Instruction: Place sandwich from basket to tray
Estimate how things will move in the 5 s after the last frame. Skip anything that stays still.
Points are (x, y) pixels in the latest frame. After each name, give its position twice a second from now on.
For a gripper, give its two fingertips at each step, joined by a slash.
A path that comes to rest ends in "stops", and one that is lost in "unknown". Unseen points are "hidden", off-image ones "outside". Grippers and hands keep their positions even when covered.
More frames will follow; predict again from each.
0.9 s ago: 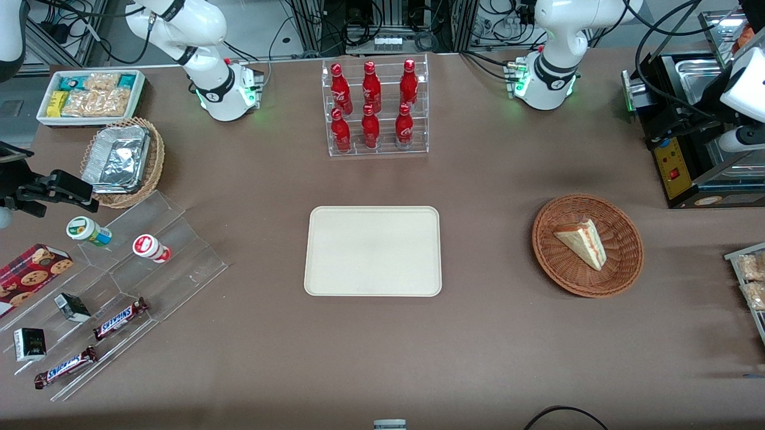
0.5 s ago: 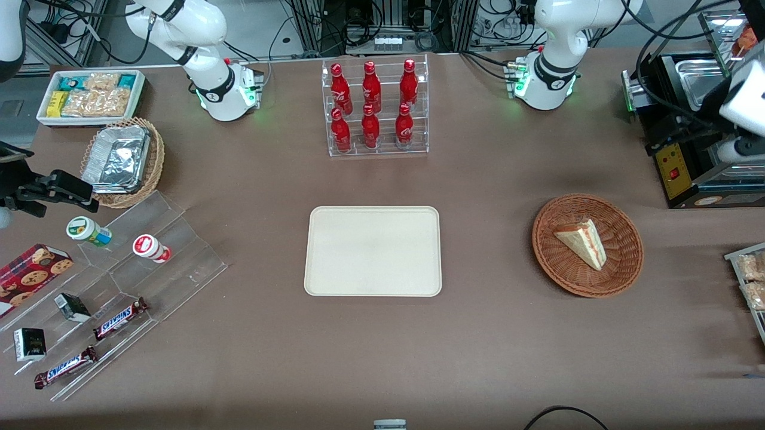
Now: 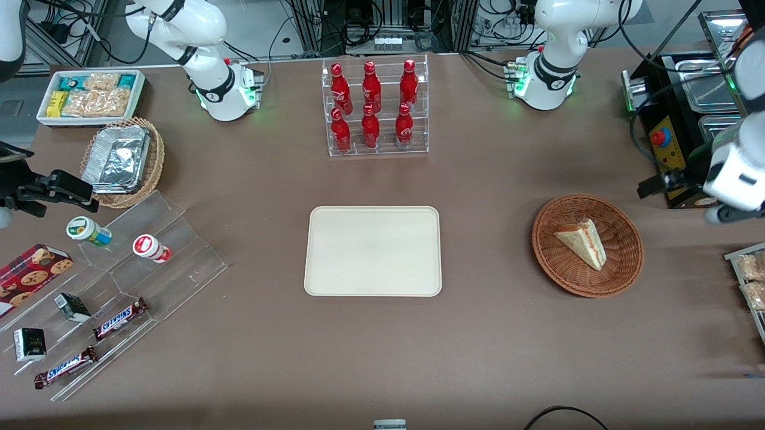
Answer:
triangular sandwich: (583, 242) (583, 242) (583, 242) (583, 242) (583, 242) (583, 242) (574, 236) (519, 235) (477, 239) (445, 244) (412, 248)
gripper: (641, 195)/(683, 184) (625, 231)/(654, 210) (606, 247)/(625, 222) (586, 254)/(604, 230) (575, 246)/(593, 223) (577, 242)/(588, 228) (583, 224)/(587, 220) (514, 213)/(519, 210) (449, 214)/(454, 213) (418, 225)/(423, 225) (411, 231)/(416, 231)

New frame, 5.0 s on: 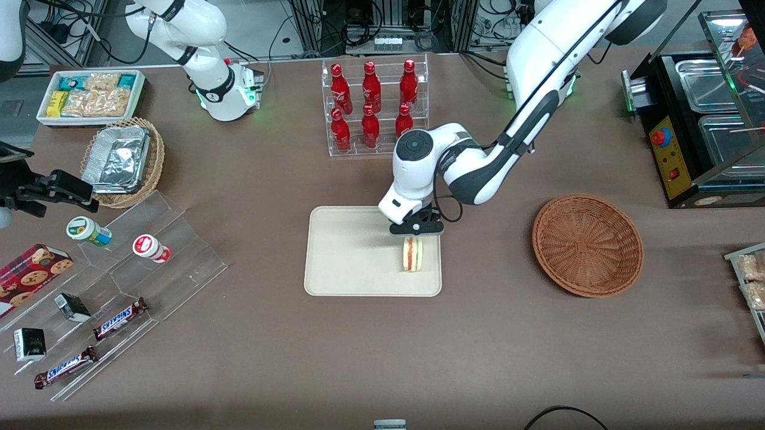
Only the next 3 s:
gripper: (411, 231)/(416, 231) (411, 235)/(417, 235) (404, 241)/(432, 238) (449, 236)/(486, 222) (523, 222)/(564, 207) (613, 191)/(659, 181) (655, 168)/(702, 160)

